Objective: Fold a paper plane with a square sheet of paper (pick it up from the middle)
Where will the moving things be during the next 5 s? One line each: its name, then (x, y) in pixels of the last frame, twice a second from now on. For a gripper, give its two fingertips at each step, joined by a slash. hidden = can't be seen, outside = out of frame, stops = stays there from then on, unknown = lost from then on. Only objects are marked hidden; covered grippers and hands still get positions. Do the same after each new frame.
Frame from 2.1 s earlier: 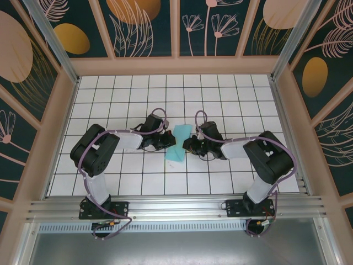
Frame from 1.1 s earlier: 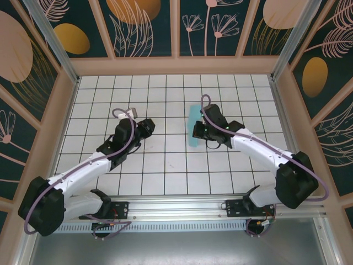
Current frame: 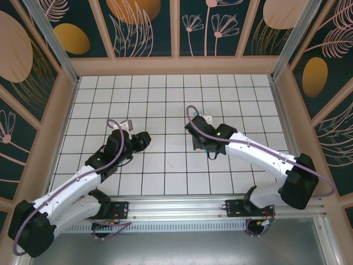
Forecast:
light blue paper sheet: (203, 132) (199, 130) (192, 137) (187, 140) (186, 139) (186, 139) (186, 140) (185, 141) (183, 142) stops
robot's left gripper: (142, 137)/(149, 135) (136, 135)/(144, 132) (127, 136)/(136, 132) (132, 137)/(141, 133) (168, 133)/(170, 132) (181, 128)/(182, 128) (181, 132)/(181, 131) (176, 132)/(180, 131) (175, 149)/(183, 152) (180, 154)/(190, 161) (179, 154)/(186, 160)
robot's right gripper: (203, 139)/(203, 139) (201, 135)/(201, 135) (191, 142)/(191, 141) (172, 143)/(180, 142) (198, 131)/(205, 134) (193, 133)/(199, 136) (190, 135)/(193, 137) (191, 139)/(192, 140) (188, 141)/(189, 142) stops

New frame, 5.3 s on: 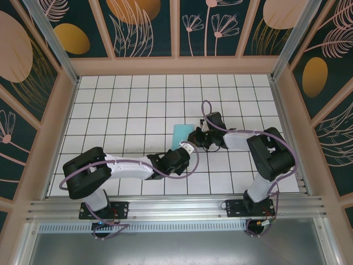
robot's left gripper: (182, 157)/(183, 158) (183, 156)/(183, 156) (186, 157)/(186, 157) (185, 155)/(185, 155) (180, 153)/(180, 153) (179, 154)/(179, 154) stops
robot's right gripper: (188, 140)/(189, 141) (190, 138)/(194, 140) (187, 126)/(188, 127) (185, 134)/(186, 135) stops

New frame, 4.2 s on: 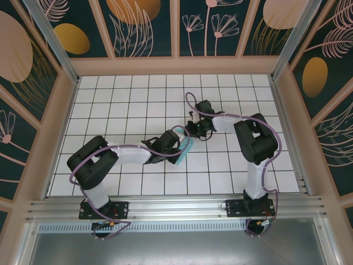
robot's right gripper: (185, 135)/(186, 135) (185, 135)/(186, 135) (185, 135)/(186, 135) (185, 135)/(186, 135) (185, 135)/(186, 135) (184, 134)/(186, 134) (192, 130)/(193, 131) (186, 146)/(186, 146) (185, 148)/(186, 148) (187, 144)/(188, 144) (190, 144)/(190, 144)

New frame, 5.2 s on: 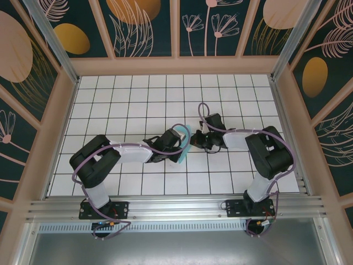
robot's left gripper: (178, 151)/(178, 151) (178, 151)/(178, 151) (178, 151)/(178, 151) (178, 151)/(178, 151) (178, 151)/(178, 151) (178, 151)/(178, 151) (178, 151)/(178, 151) (178, 151)/(178, 151) (178, 151)/(178, 151) (177, 151)/(177, 151) (174, 138)/(180, 141)
robot's right gripper: (190, 143)/(191, 143) (190, 141)/(190, 141) (189, 140)/(189, 140) (183, 150)/(184, 150) (184, 151)/(184, 151) (182, 156)/(182, 156) (182, 157)/(182, 157) (179, 160)/(179, 160) (179, 161)/(179, 161) (180, 160)/(181, 160) (184, 142)/(184, 142)

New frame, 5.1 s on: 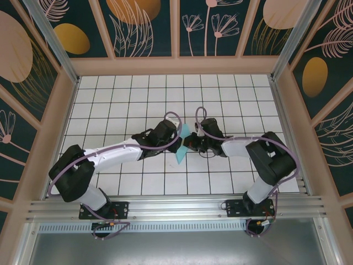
robot's left gripper: (175, 139)/(179, 140) (185, 146)/(185, 146) (187, 148)/(187, 148) (186, 156)/(186, 156) (185, 159)/(185, 159) (183, 161)/(183, 161) (178, 166)/(179, 166) (182, 154)/(182, 154) (177, 154)/(177, 154) stops

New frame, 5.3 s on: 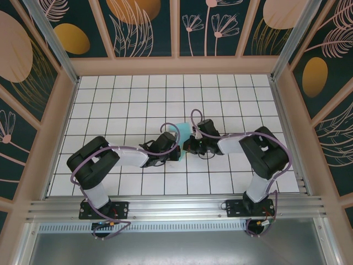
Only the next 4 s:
robot's left gripper: (178, 153)/(178, 153) (179, 152)/(179, 152) (179, 152)/(179, 152) (175, 154)/(176, 154) (178, 141)/(179, 141) (173, 145)/(173, 145) (171, 148)/(171, 148) (172, 145)/(174, 145) (167, 155)/(173, 157)
robot's right gripper: (183, 148)/(184, 148) (186, 142)/(187, 142) (191, 139)/(191, 139) (196, 130)/(198, 131) (196, 140)/(201, 143) (187, 142)/(193, 145) (181, 140)/(185, 142) (184, 142)/(184, 143) (181, 147)/(181, 147)

